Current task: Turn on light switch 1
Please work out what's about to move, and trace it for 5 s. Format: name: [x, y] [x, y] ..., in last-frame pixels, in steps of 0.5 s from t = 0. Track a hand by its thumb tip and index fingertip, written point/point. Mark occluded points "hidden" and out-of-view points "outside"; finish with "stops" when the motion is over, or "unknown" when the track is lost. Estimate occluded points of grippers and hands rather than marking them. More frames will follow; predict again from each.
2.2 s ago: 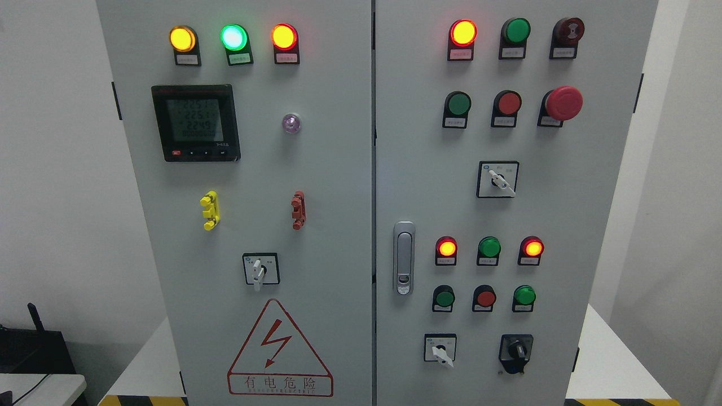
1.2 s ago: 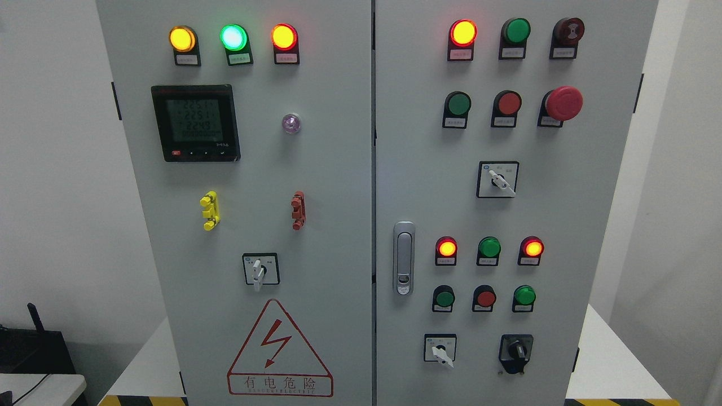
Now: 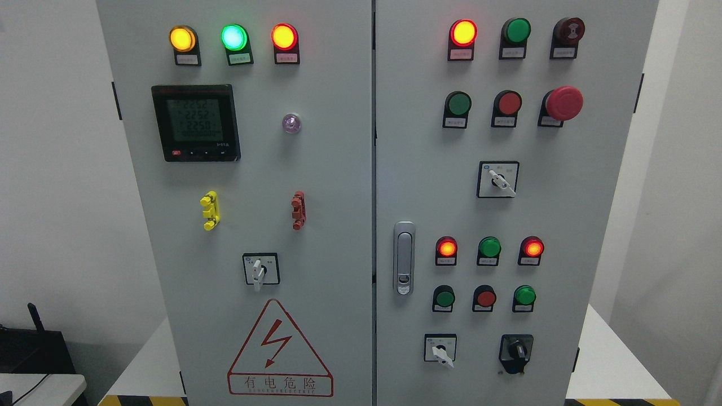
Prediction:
grey five-fingered robot hand: outside outside outside outside outside [88, 395]/[104, 389] [139, 359]/[152, 361] [187, 329]/[186, 333] [211, 307]/[205, 315] [226, 297]/[218, 308] [233, 293]/[222, 305]

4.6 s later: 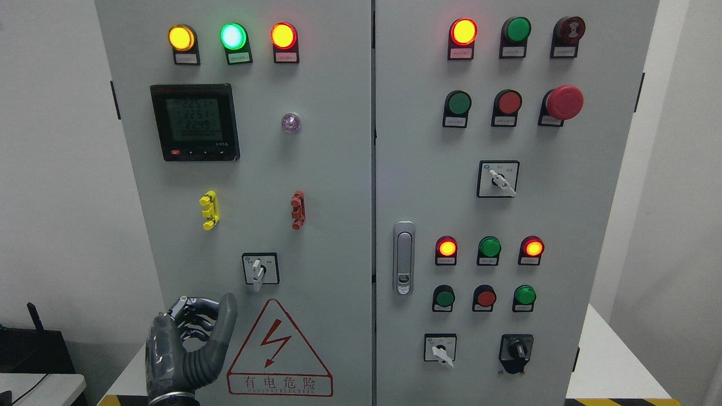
grey five-fingered robot hand: [229, 295]/[220, 307] [234, 293]/[223, 304] [238, 290]/[226, 302] [245, 286]/[231, 298] [252, 281]/[240, 294] [257, 277]/[246, 290] [261, 275]/[249, 288] [264, 273]/[251, 286] [266, 271]/[253, 285] stops

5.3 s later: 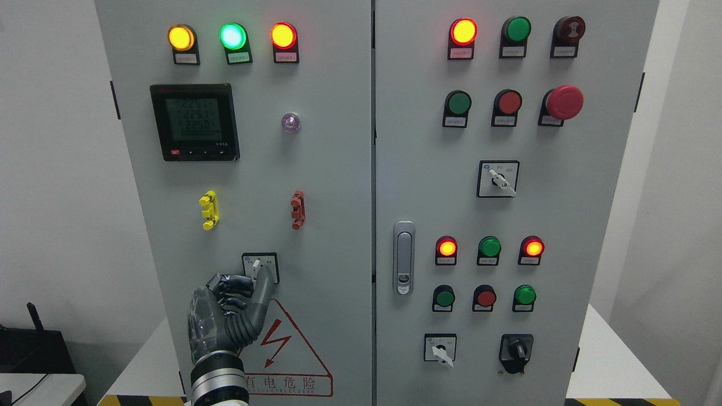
grey five-fingered robot hand: [266, 267]/[253, 281] [266, 267]/[253, 280] [266, 266]/[253, 280] [266, 266]/[253, 279] [266, 266]/[253, 279] [266, 265]/[253, 279] [265, 264]/[252, 279] [261, 263]/[252, 278] [256, 262]/[251, 276] stops

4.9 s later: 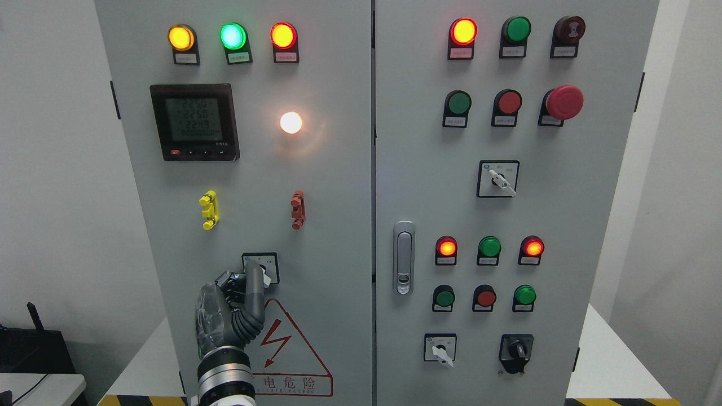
grey five-fingered robot hand: [253, 262]/[249, 276] [254, 261]/[250, 276] [253, 261]/[249, 276] [253, 265]/[248, 282] [253, 269]/[246, 287] [252, 277]/[244, 295] [249, 299]/[239, 312] outside outside outside outside

